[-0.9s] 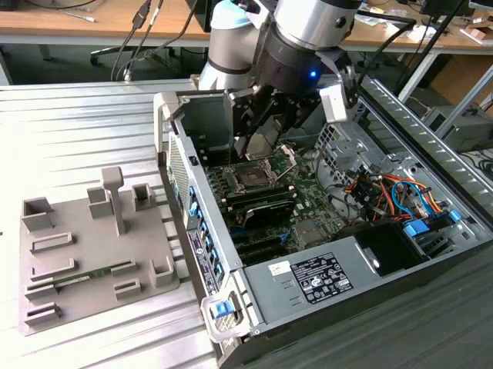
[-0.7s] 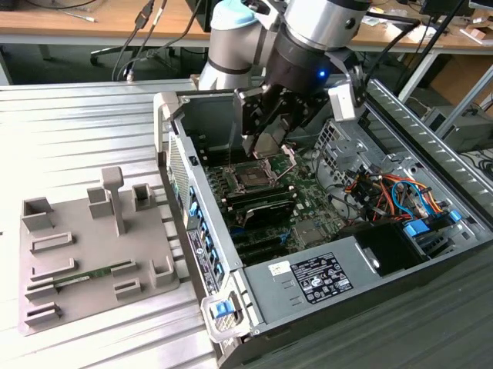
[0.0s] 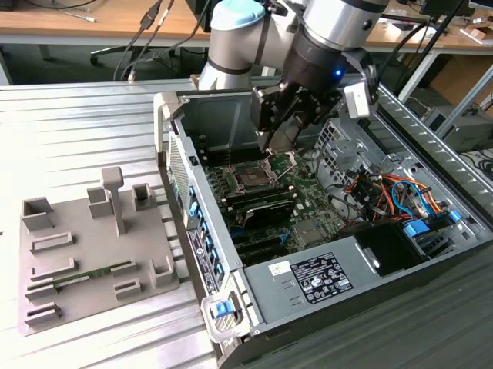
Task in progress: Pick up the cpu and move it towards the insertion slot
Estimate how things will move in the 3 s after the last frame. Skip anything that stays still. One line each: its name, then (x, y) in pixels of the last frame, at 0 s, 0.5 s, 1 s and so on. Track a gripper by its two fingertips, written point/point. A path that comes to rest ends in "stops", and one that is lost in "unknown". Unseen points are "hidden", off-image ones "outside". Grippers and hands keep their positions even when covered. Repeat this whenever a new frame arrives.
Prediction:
square silver CPU: (280, 141) (290, 139) (297, 137) (300, 135) (302, 133) (302, 130) (301, 127)
gripper: (287, 141)/(264, 145) (298, 138)/(276, 142) (303, 137)/(282, 140) (306, 135)/(285, 138) (308, 133)/(288, 136) (307, 130)/(286, 132) (306, 127)/(286, 129)

